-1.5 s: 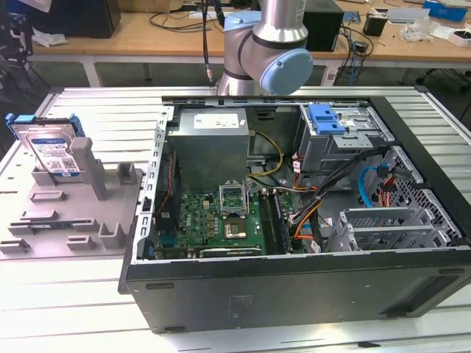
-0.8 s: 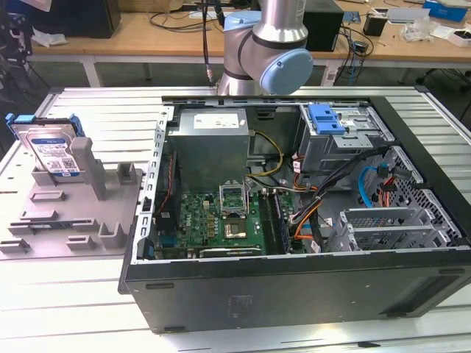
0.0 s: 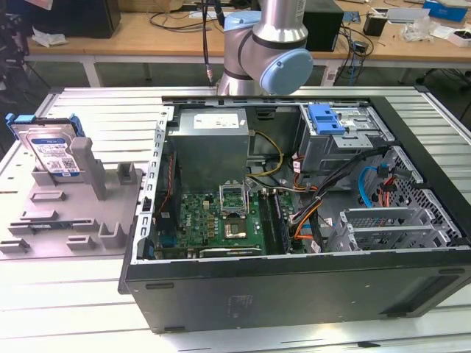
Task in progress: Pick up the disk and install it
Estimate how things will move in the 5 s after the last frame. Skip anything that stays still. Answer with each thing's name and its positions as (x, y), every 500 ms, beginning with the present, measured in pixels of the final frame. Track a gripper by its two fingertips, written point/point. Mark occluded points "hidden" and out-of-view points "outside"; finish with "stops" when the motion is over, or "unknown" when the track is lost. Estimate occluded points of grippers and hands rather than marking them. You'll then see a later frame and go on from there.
gripper: (23, 92)/(11, 105) (23, 93)/(12, 106) (24, 96)/(13, 109) (24, 98)/(14, 111) (26, 101)/(16, 114) (27, 104)/(18, 117) (28, 106)/(19, 119) (29, 109)/(21, 122) (30, 111)/(23, 125) (30, 114)/(23, 127) (32, 117)/(25, 130)

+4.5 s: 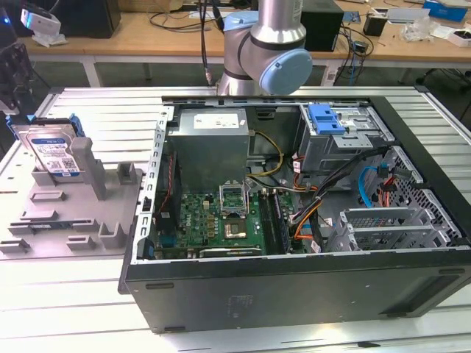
gripper: (30, 114)/(23, 127) (32, 117)/(25, 130) (33, 119)/(26, 133) (34, 121)/(27, 134) (35, 123)/(29, 136) (36, 125)/(30, 139) (37, 127)/(31, 140) (38, 128)/(32, 141) stops

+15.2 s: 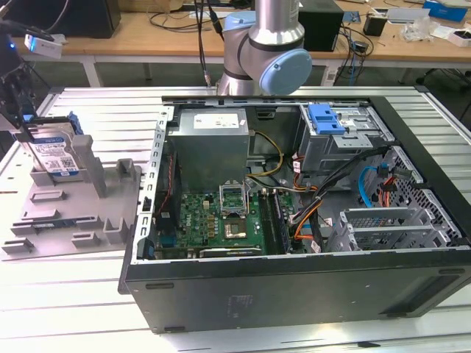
hard disk in blue caddy: (49, 147) (49, 147) (49, 147) (49, 147) (48, 146) (44, 139) (41, 133) (39, 128) (36, 121) (33, 113) (32, 109)
gripper: (34, 129)/(27, 144) (35, 129)/(28, 144) (35, 130)/(28, 145) (35, 130)/(28, 145) (35, 132)/(29, 144) (28, 123)/(23, 133) (25, 118)/(20, 127) (21, 111)/(16, 121) (17, 105)/(12, 114) (12, 97)/(6, 106) (7, 87)/(0, 96)

